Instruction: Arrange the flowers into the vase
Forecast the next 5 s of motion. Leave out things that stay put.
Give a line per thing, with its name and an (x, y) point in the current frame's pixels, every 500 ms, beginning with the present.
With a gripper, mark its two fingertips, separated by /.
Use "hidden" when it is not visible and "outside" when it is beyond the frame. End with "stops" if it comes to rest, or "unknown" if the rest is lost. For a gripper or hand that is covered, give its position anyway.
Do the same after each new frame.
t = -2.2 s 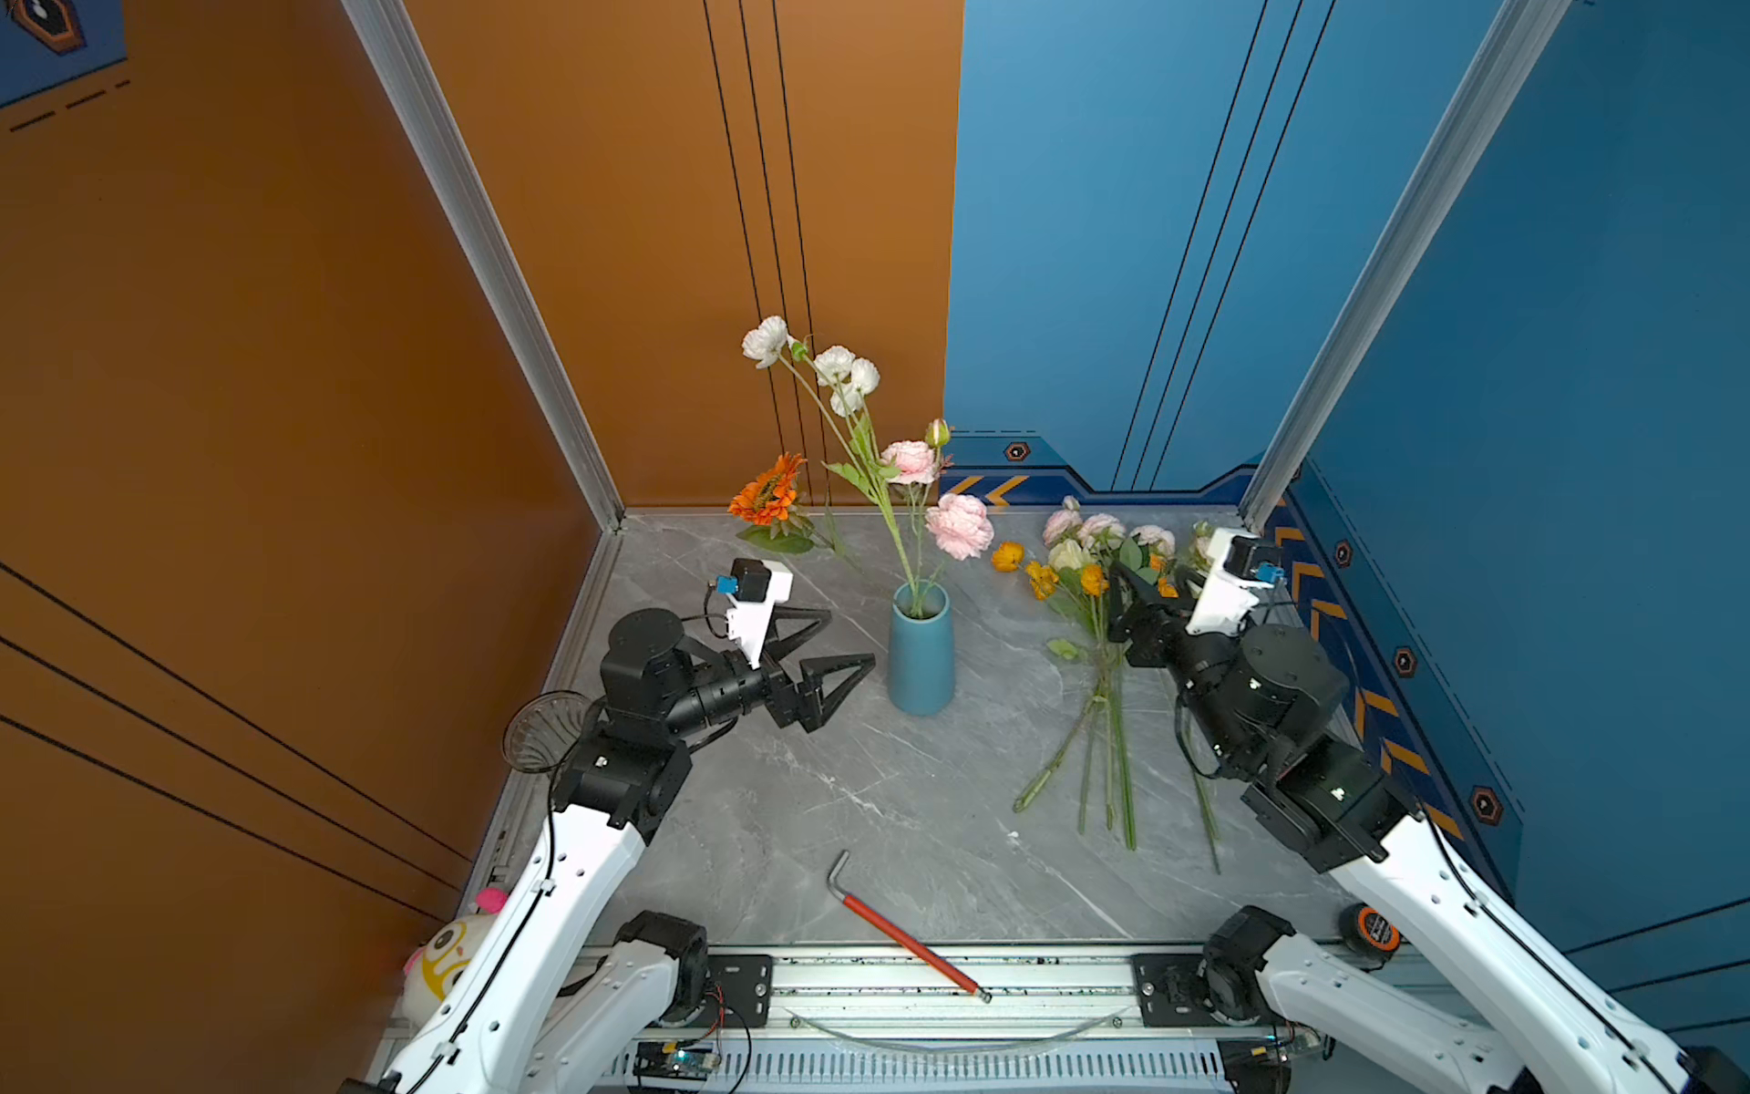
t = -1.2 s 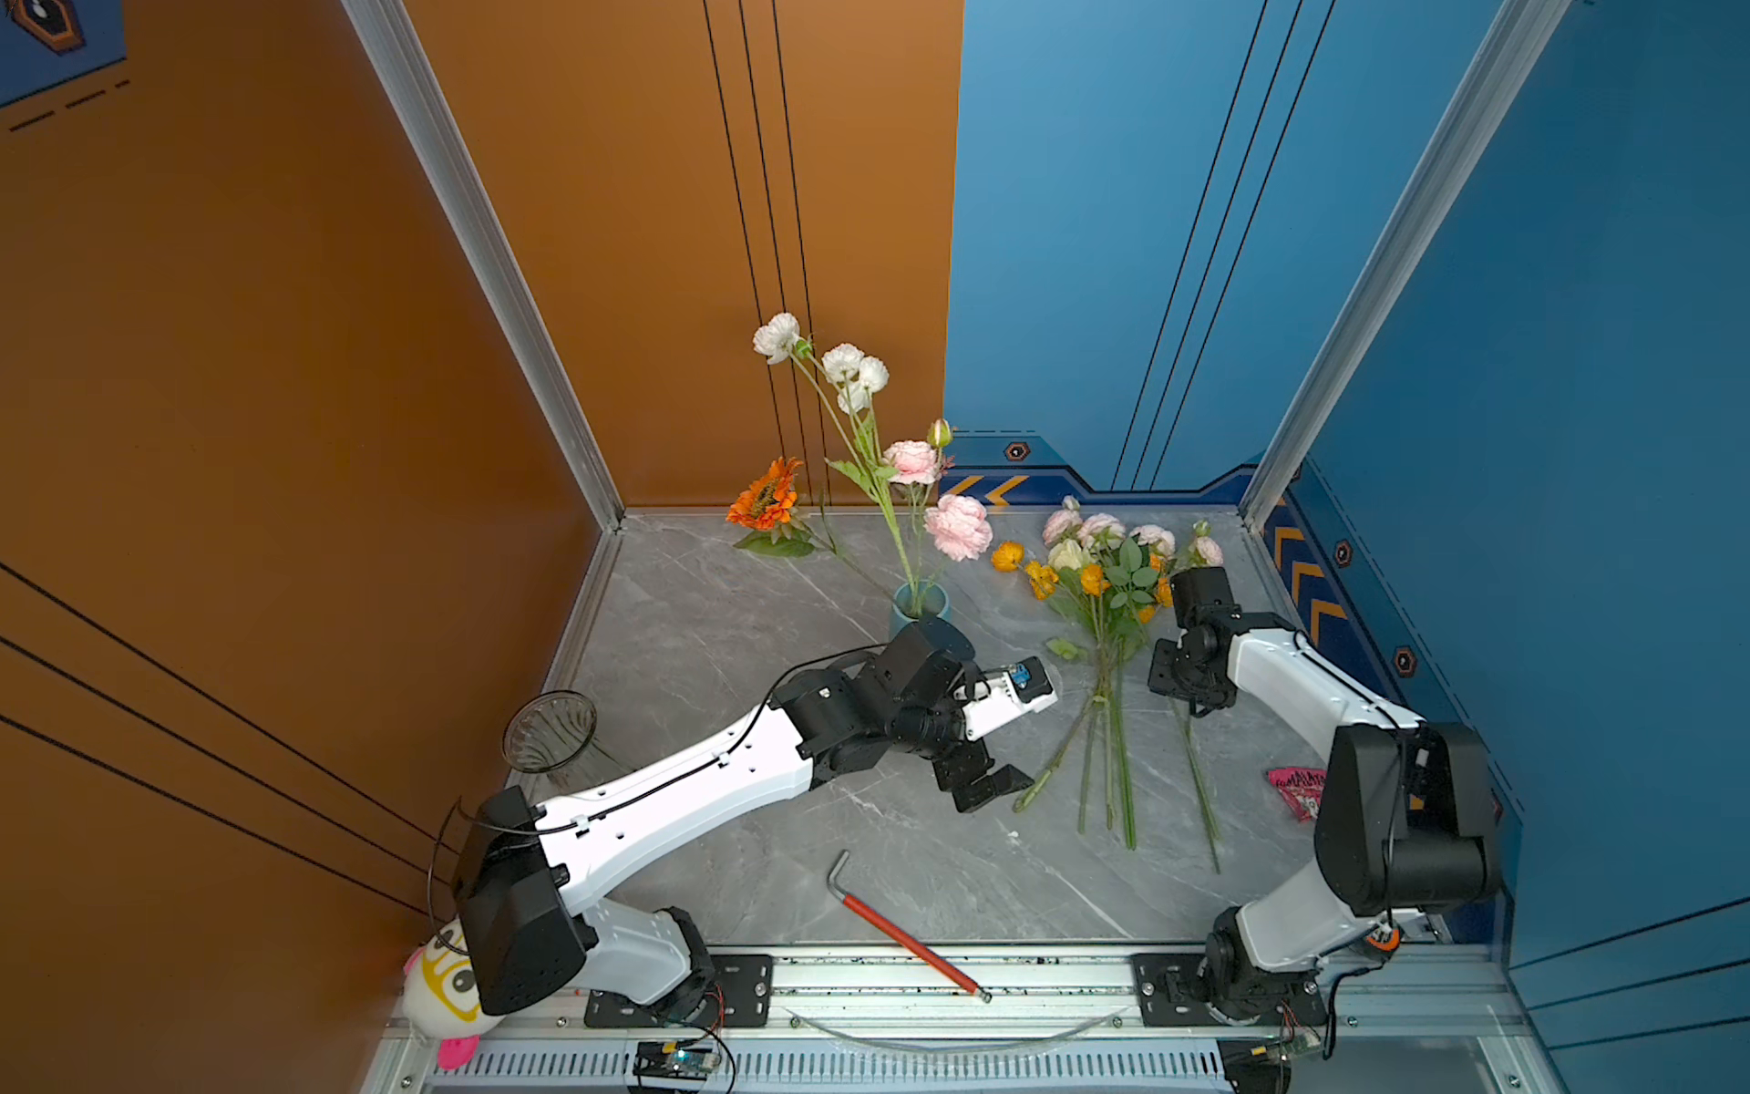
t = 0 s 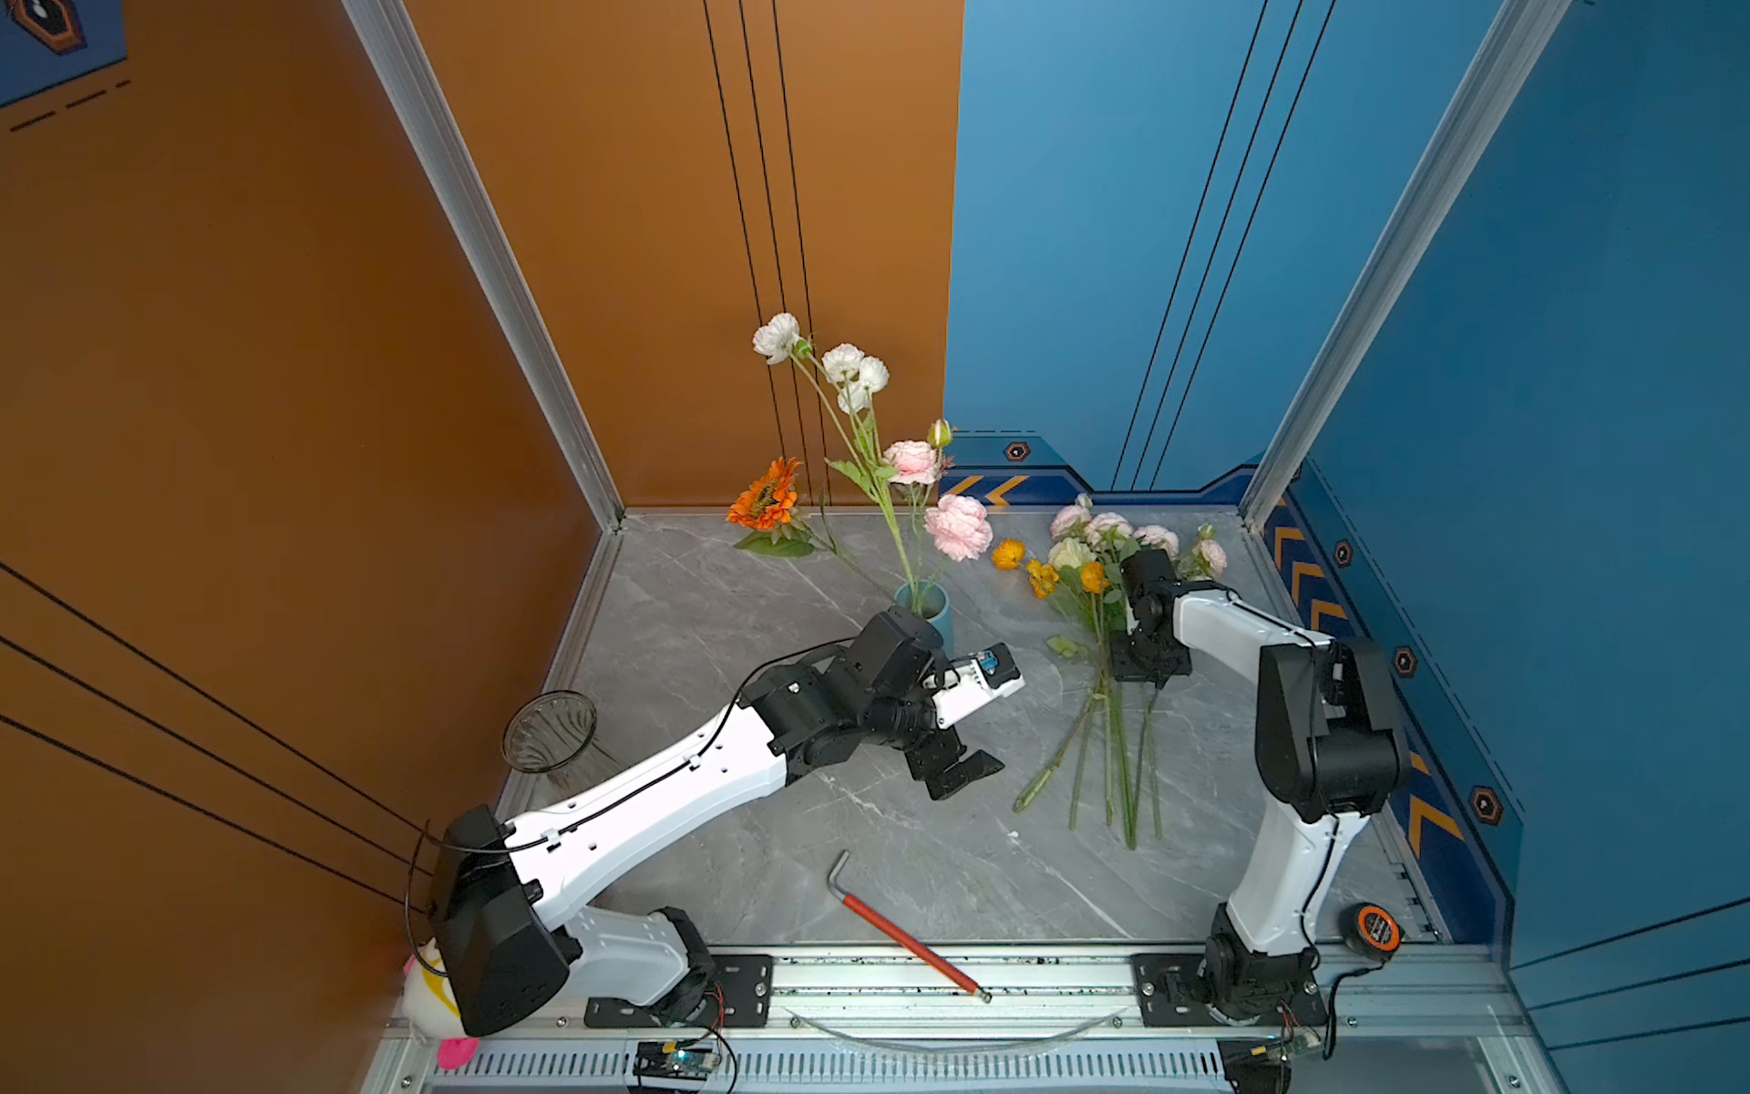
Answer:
large pink rose stem: (1116, 624) (1129, 592) (1131, 583) (1124, 596) (1135, 588) (1157, 566) (1198, 509) (1171, 398) (1127, 273) (1066, 305) (1005, 337)
robot's left gripper: (967, 692)/(999, 768) (965, 688)/(997, 765) (959, 684)/(992, 763) (977, 684)/(1016, 758) (1041, 656)/(1099, 702) (1043, 668)/(1070, 682) (1031, 674)/(1082, 704) (966, 636)/(1018, 700) (877, 655)/(923, 722) (864, 640)/(913, 703) (849, 622)/(902, 680)
robot's right gripper: (1136, 672)/(1140, 672) (1144, 640)/(1148, 639) (1165, 627)/(1170, 627) (1144, 650)/(1148, 650) (1155, 656)/(1159, 657) (1165, 650)/(1170, 650) (1183, 634)/(1187, 634) (1169, 564)/(1173, 564) (1055, 453)/(1060, 453) (932, 462)/(937, 461) (964, 475)/(969, 475)

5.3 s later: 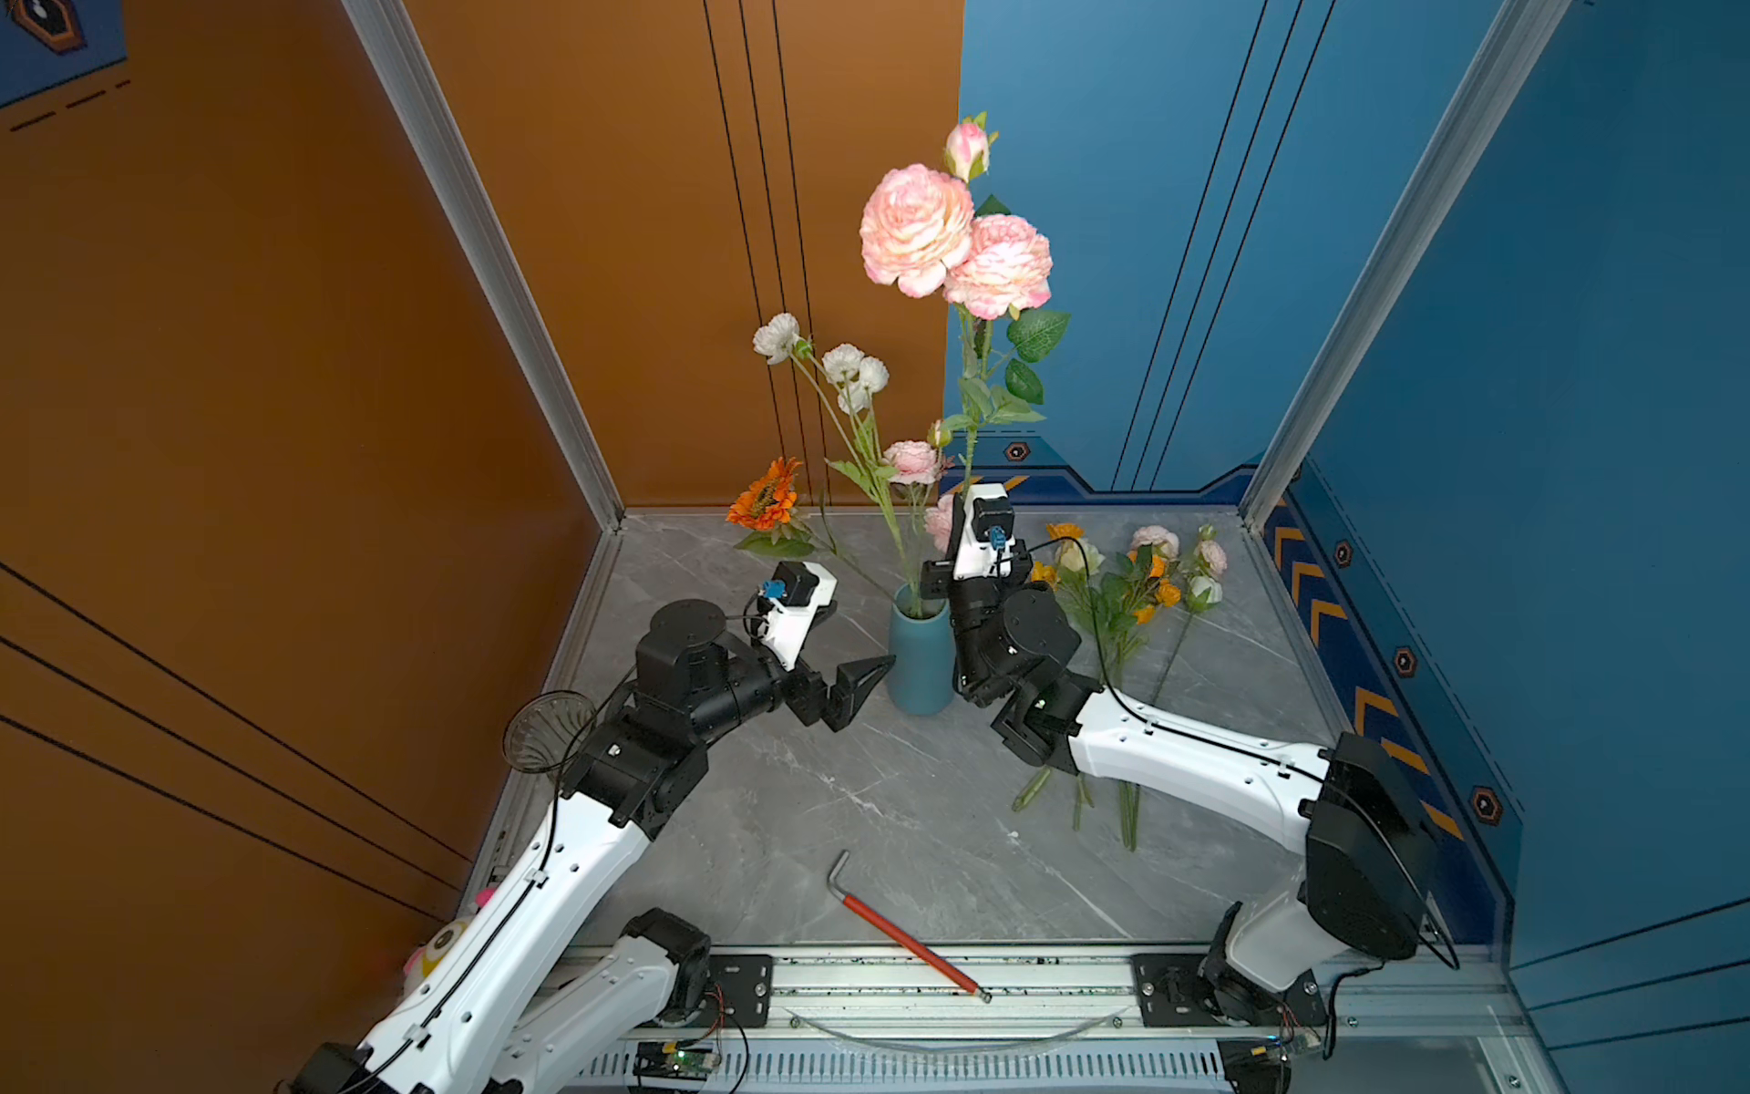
large pink rose stem: (968, 356) (885, 447) (873, 524) (910, 548) (960, 573) (949, 595) stops
robot's left gripper: (837, 607)/(892, 659) (831, 599)/(886, 648) (830, 598)/(883, 645) (831, 599)/(884, 646) (832, 600)/(885, 647) (833, 600)/(885, 647) (833, 600)/(885, 648) (835, 604)/(887, 652) (868, 693)/(910, 756) (944, 727)/(973, 805) (959, 732)/(984, 810)
robot's right gripper: (958, 496)/(963, 496) (914, 544)/(923, 542) (914, 559)/(938, 556) (923, 564)/(966, 558) (928, 588)/(974, 577) (918, 623)/(985, 605) (944, 664)/(1010, 645) (990, 701)/(1056, 689) (1066, 679)/(1131, 687) (1053, 667)/(1106, 672) (1035, 692)/(1066, 690)

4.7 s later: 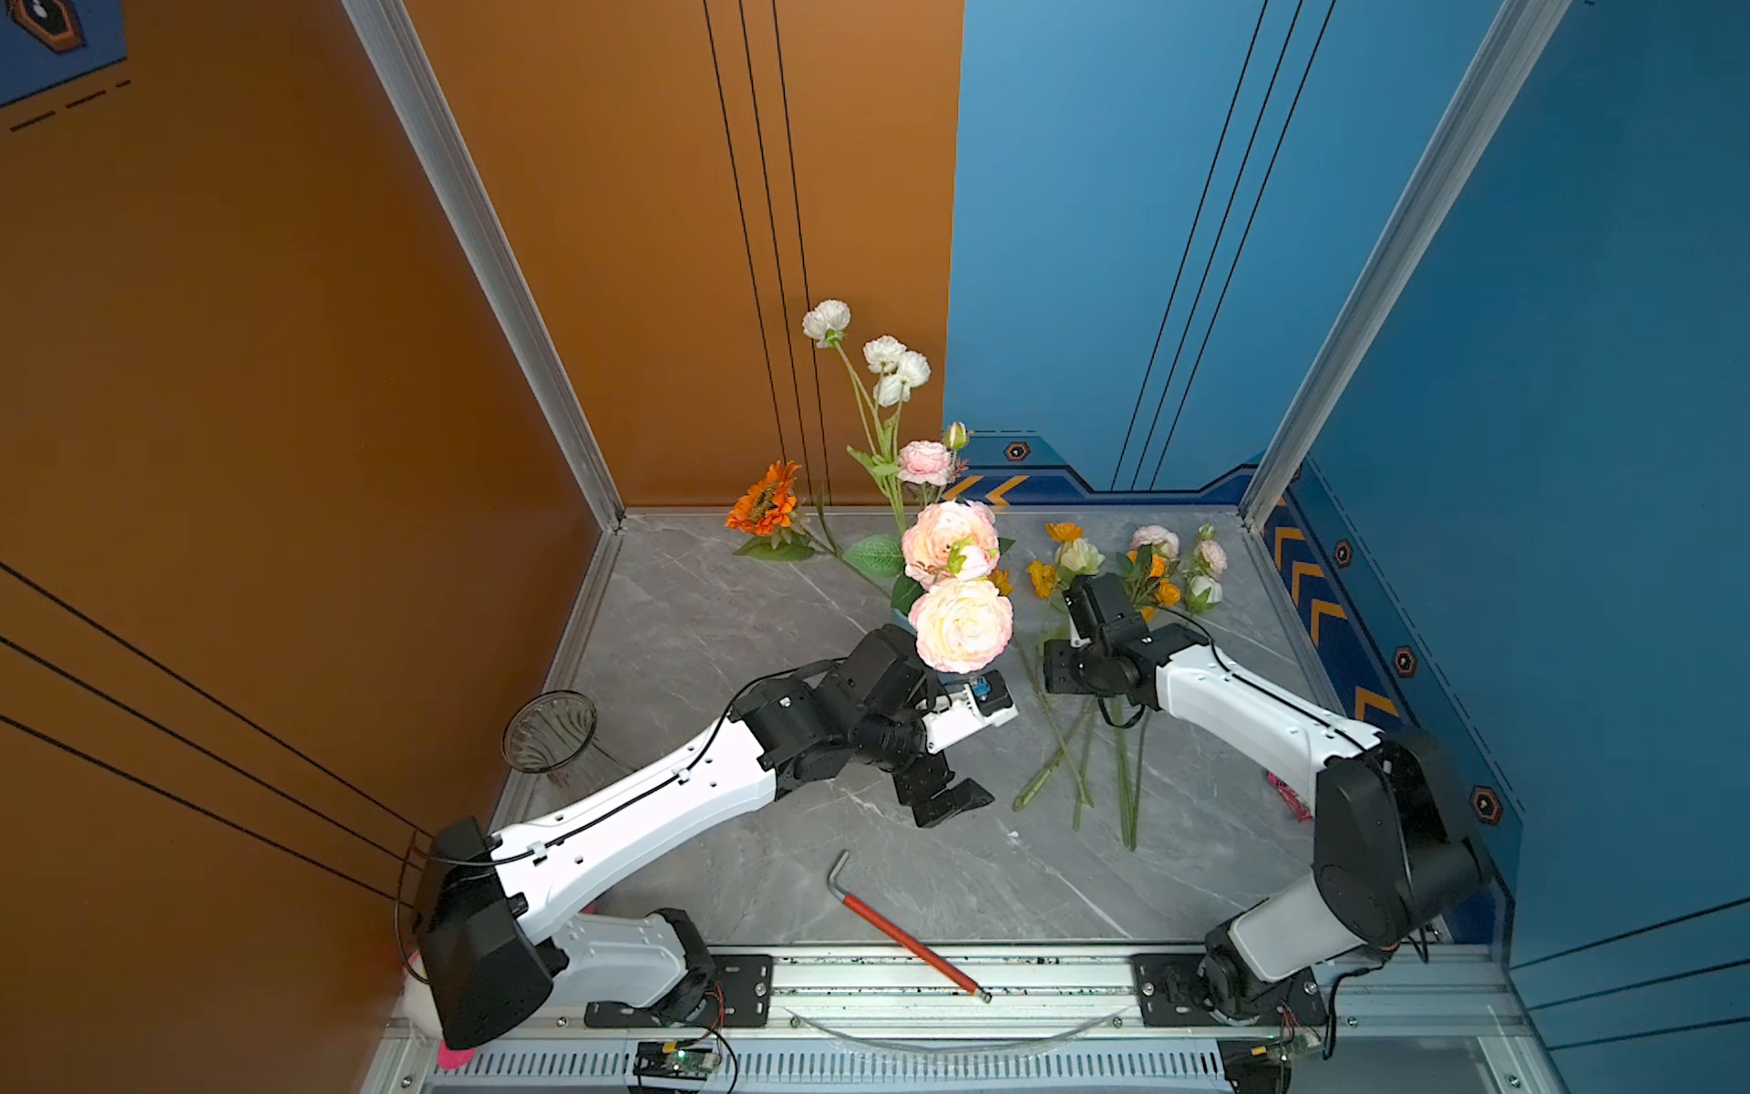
orange poppy stem: (1042, 643) (1042, 643) (1039, 643) (1042, 636) (1073, 587) (1162, 487) (1127, 459) (1154, 416) (1115, 418) (1107, 431) (1066, 452)
robot's left gripper: (963, 723)/(989, 802) (958, 728)/(984, 807) (947, 711)/(976, 789) (938, 698)/(970, 775) (920, 684)/(956, 760) (877, 684)/(920, 760) (845, 682)/(893, 746) stops
robot's right gripper: (1045, 668)/(1084, 669) (1034, 704)/(1058, 702) (1037, 709)/(1044, 709) (1040, 706)/(1043, 705) (1056, 668)/(1060, 668) (1086, 609)/(1091, 609) (1031, 587)/(1036, 586) (1031, 540)/(1037, 540) (980, 524)/(985, 524) (980, 509)/(985, 509) (969, 526)/(974, 526)

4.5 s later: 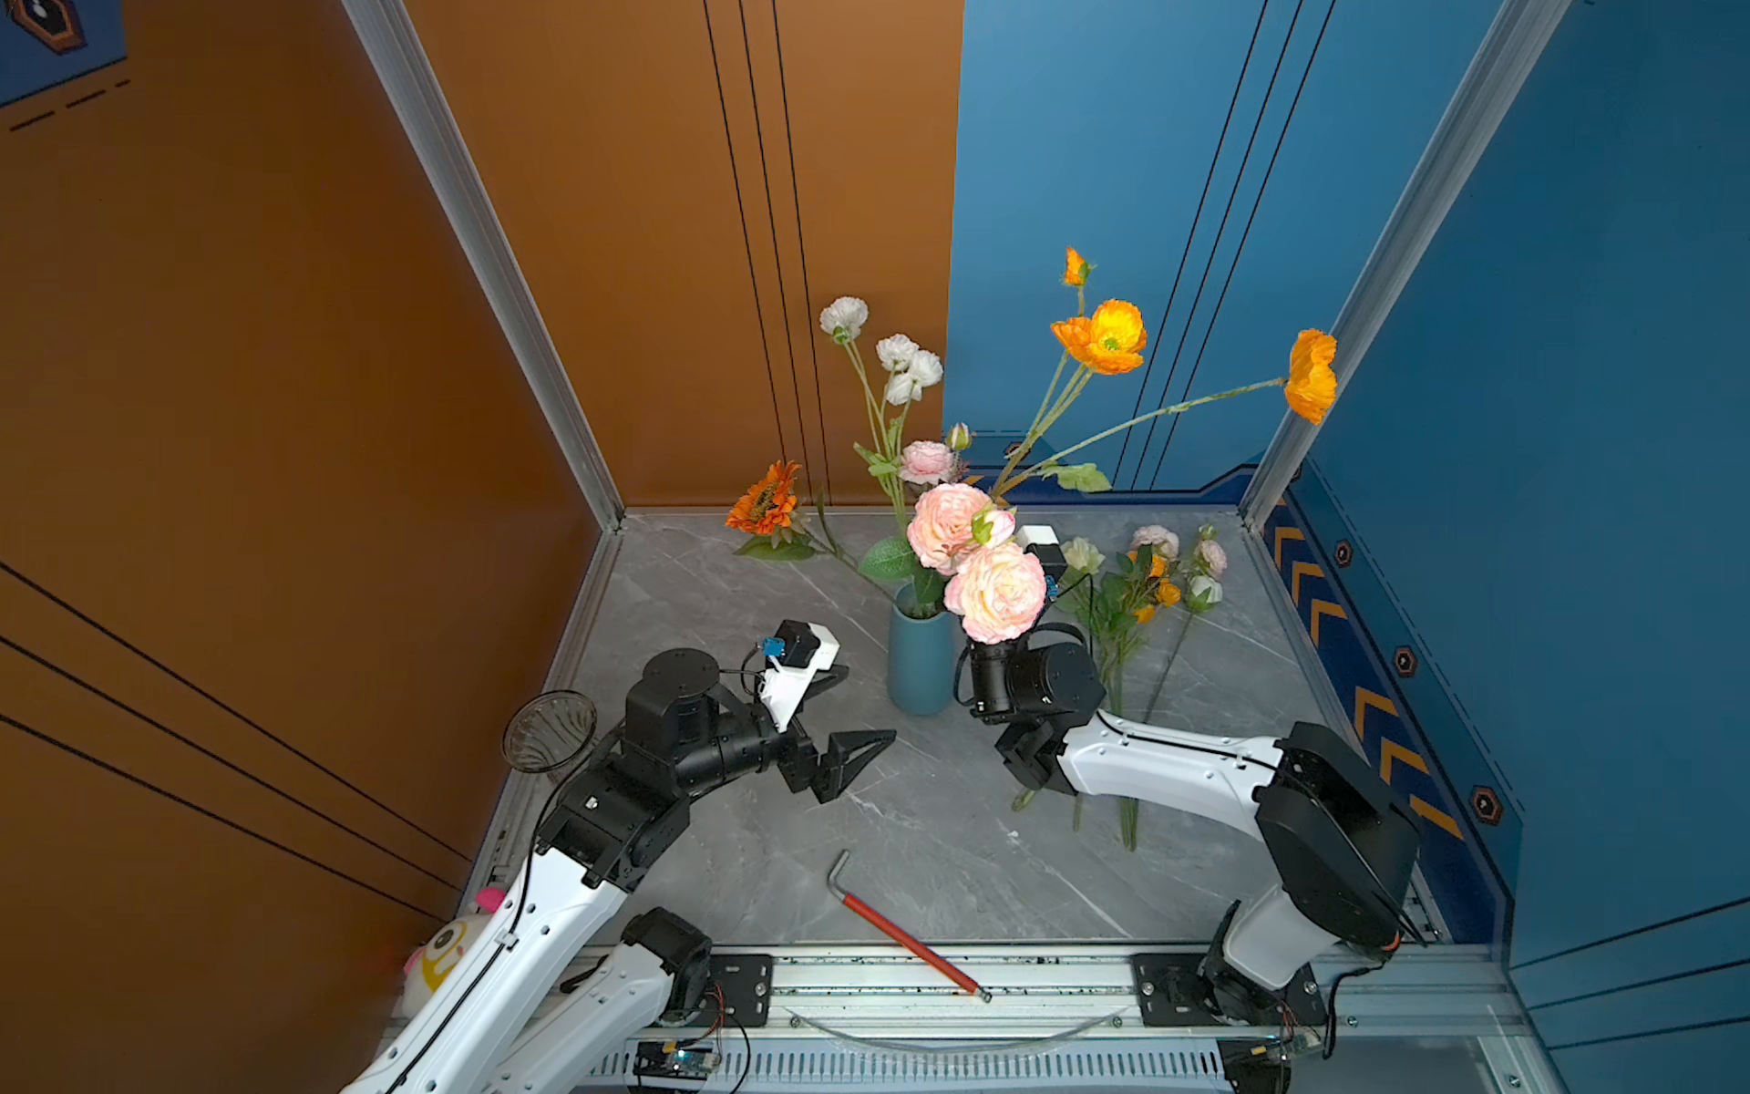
large pink rose stem: (957, 577) (920, 593) (903, 593) (904, 580) (881, 597) stops
orange poppy stem: (1107, 432) (1063, 454) (1051, 451) (1065, 430) (1021, 479) (1030, 534) stops
robot's left gripper: (848, 674)/(892, 735) (849, 675)/(893, 736) (850, 675)/(893, 734) (848, 674)/(892, 731) (849, 673)/(891, 730) (850, 671)/(892, 729) (846, 668)/(890, 722) (848, 669)/(904, 712) (875, 662)/(931, 700) (894, 605)/(949, 638) (907, 596)/(953, 624)
robot's right gripper: (979, 509)/(984, 509) (967, 528)/(972, 528) (950, 536)/(955, 536) (960, 505)/(966, 505) (942, 535)/(956, 534) (941, 563)/(993, 561) (955, 601)/(1028, 593) (1006, 661)/(1079, 635) (1014, 702)/(1074, 666) stops

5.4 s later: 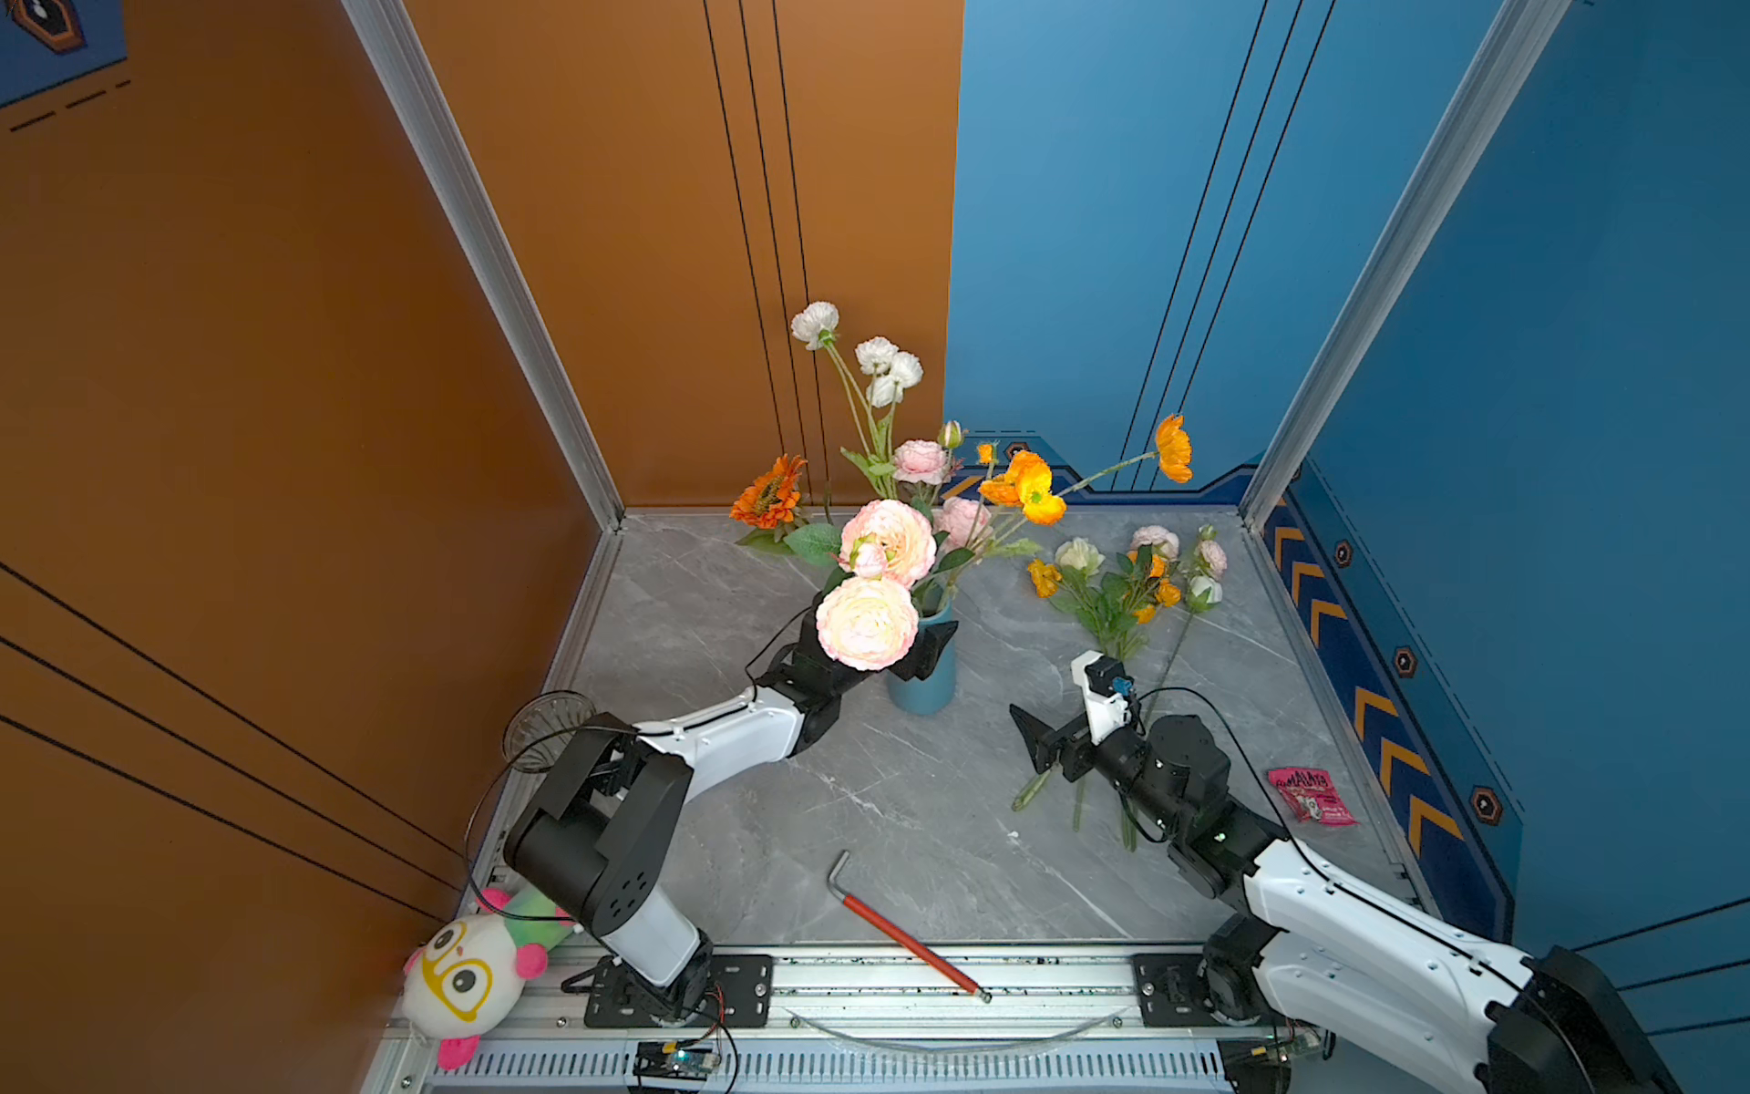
large pink rose stem: (878, 596) (850, 484) (900, 476) (907, 462) (910, 416) stops
orange poppy stem: (1025, 531) (954, 416) (974, 394) (976, 405) (965, 373) (958, 366) (960, 380) stops
teal vase: (922, 648) (875, 569) (900, 514) stops
white flower stem: (875, 440) (801, 372) (812, 347) (808, 354) stops
dark orange sunflower stem: (809, 533) (760, 468) (798, 451) (810, 447) stops
small pink peony stem: (938, 517) (872, 432) (891, 399) stops
robot's left gripper: (908, 593)/(954, 622) (858, 513)/(906, 530) (881, 466)/(927, 480) (885, 467)/(930, 482) (879, 445)/(935, 463) (873, 467)/(928, 485) (849, 524)/(907, 540) (828, 560)/(892, 576) (620, 642)/(684, 635) (563, 749)/(623, 741) (571, 744)/(620, 740)
robot's right gripper: (1012, 707)/(1071, 670) (1018, 701)/(1077, 669) (1014, 702)/(1073, 672) (1015, 702)/(1074, 672) (1016, 701)/(1075, 671) (1016, 701)/(1075, 671) (1019, 695)/(1079, 665) (1007, 705)/(1065, 666) (909, 782)/(955, 722) (885, 797)/(921, 730) (885, 796)/(922, 729)

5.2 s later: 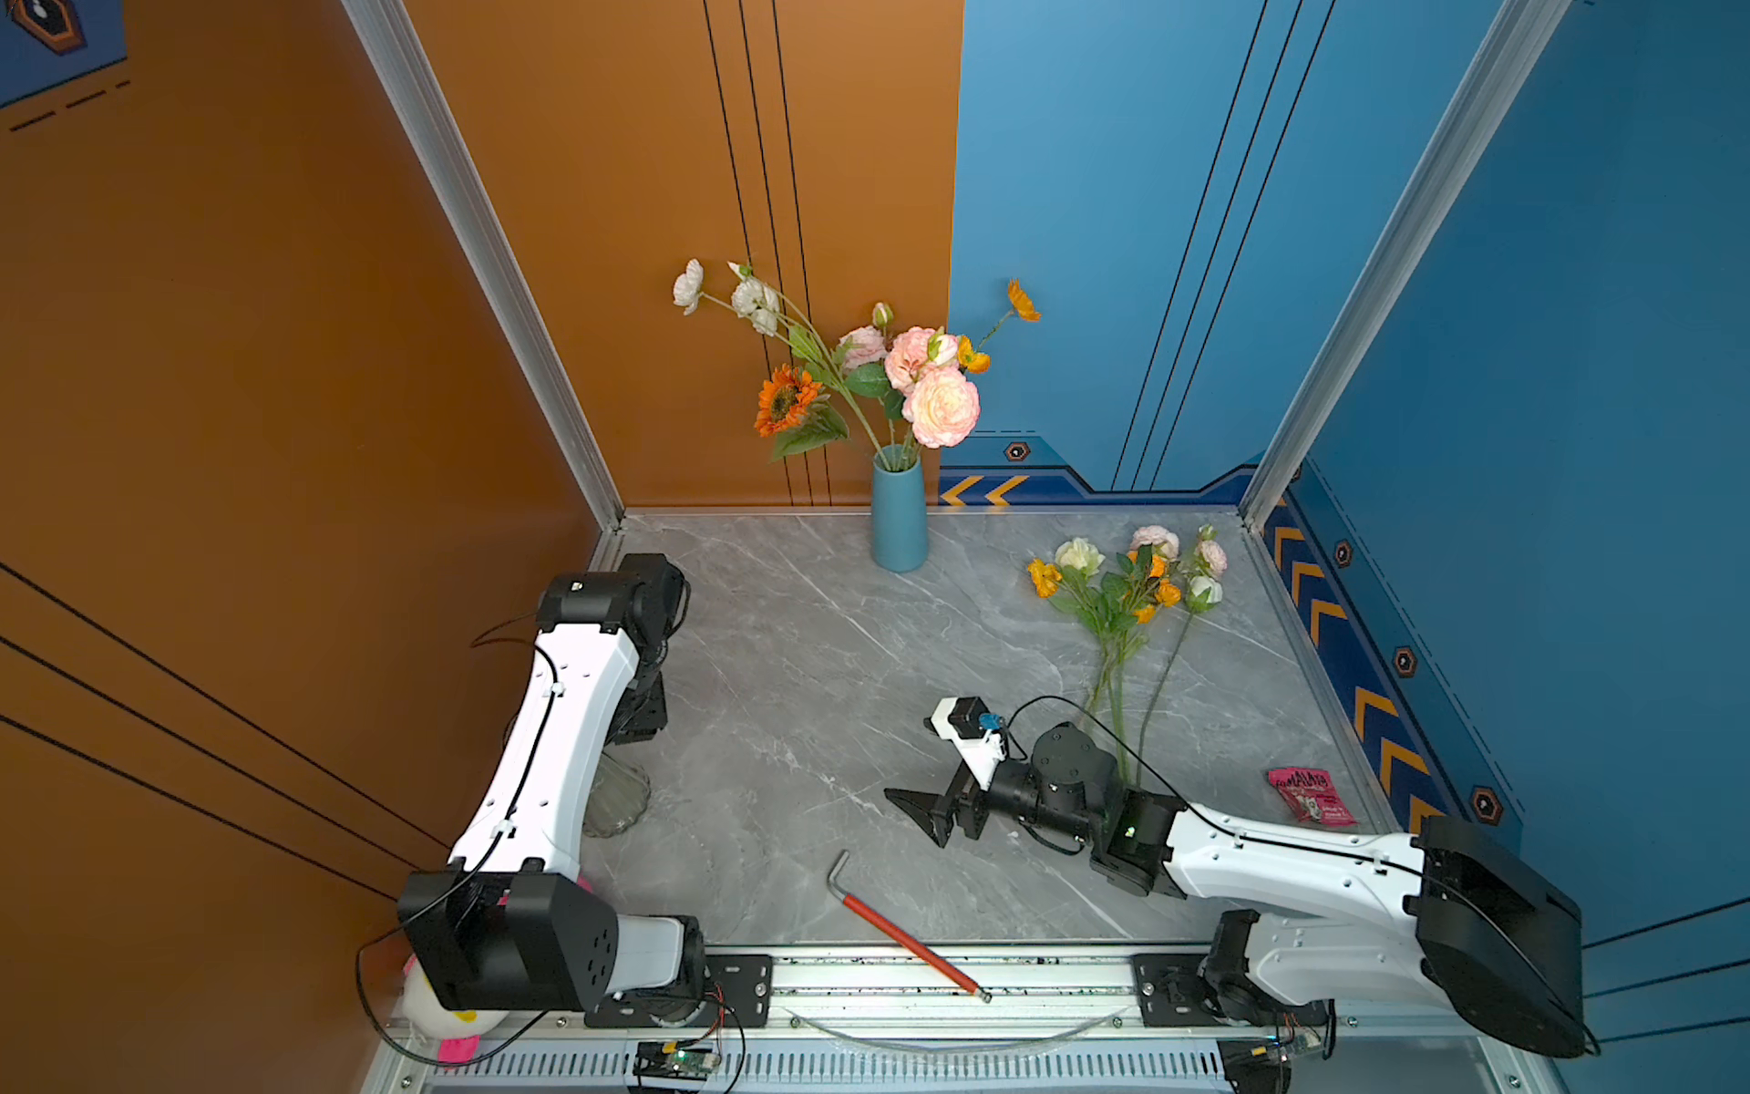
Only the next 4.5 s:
clear glass vase: (577, 763) (578, 763) (589, 752) (653, 675) (833, 629) (908, 676) (930, 700) stops
robot's left gripper: (572, 744)/(615, 740) (583, 742)/(607, 740) (595, 738)/(603, 738) (651, 653)/(659, 655) (841, 622)/(847, 626) (913, 666)/(918, 672) (941, 686)/(944, 693) (941, 674)/(959, 713) (946, 644)/(978, 715) (923, 600)/(960, 685)
robot's right gripper: (887, 792)/(924, 726) (896, 780)/(935, 719) (900, 778)/(939, 718) (928, 749)/(971, 699) (986, 697)/(1038, 666) (1002, 690)/(1057, 664) (1019, 683)/(1078, 663) (1020, 682)/(1079, 662) (1026, 678)/(1086, 661) (1045, 678)/(1107, 662)

